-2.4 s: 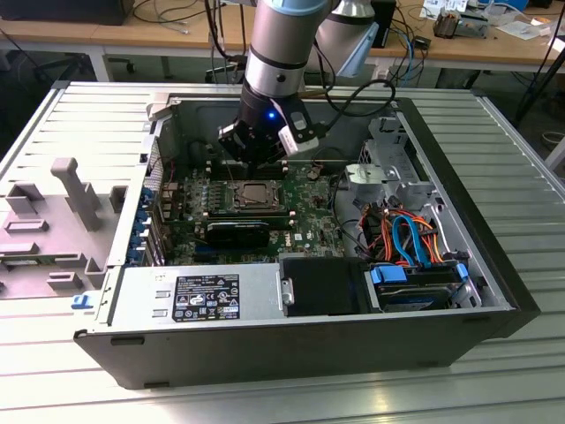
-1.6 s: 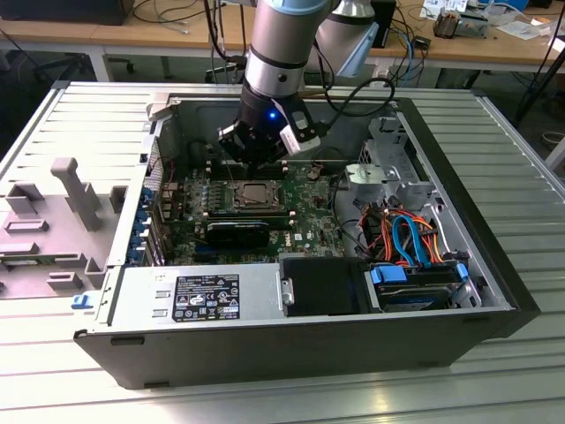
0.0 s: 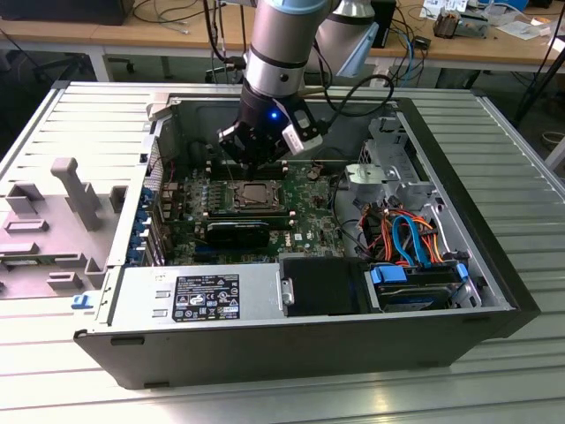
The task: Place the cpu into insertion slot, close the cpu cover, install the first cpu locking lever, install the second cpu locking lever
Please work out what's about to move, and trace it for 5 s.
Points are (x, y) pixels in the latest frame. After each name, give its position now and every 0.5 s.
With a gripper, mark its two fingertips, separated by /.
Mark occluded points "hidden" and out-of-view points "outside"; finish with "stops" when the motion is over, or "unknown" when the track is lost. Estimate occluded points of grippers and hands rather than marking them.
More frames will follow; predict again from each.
gripper: (250, 178)/(249, 178) (249, 178)/(249, 178) (252, 178)/(251, 178) (260, 179)/(260, 179) stops

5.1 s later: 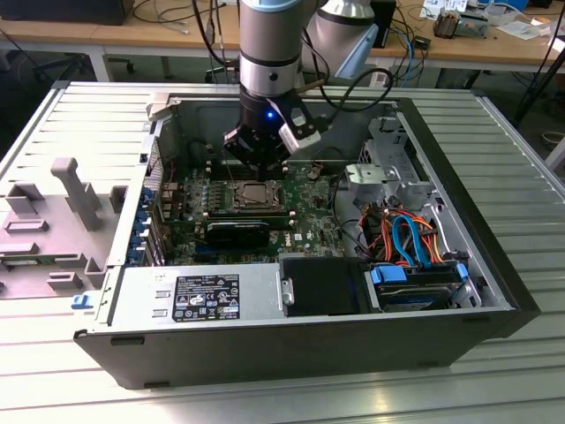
gripper: (262, 179)/(262, 179) (260, 179)/(260, 179) (259, 179)/(259, 179) (257, 179)/(257, 179) (256, 179)/(255, 179) (254, 179)/(254, 179) (253, 179)/(253, 179) (249, 179)/(248, 179) stops

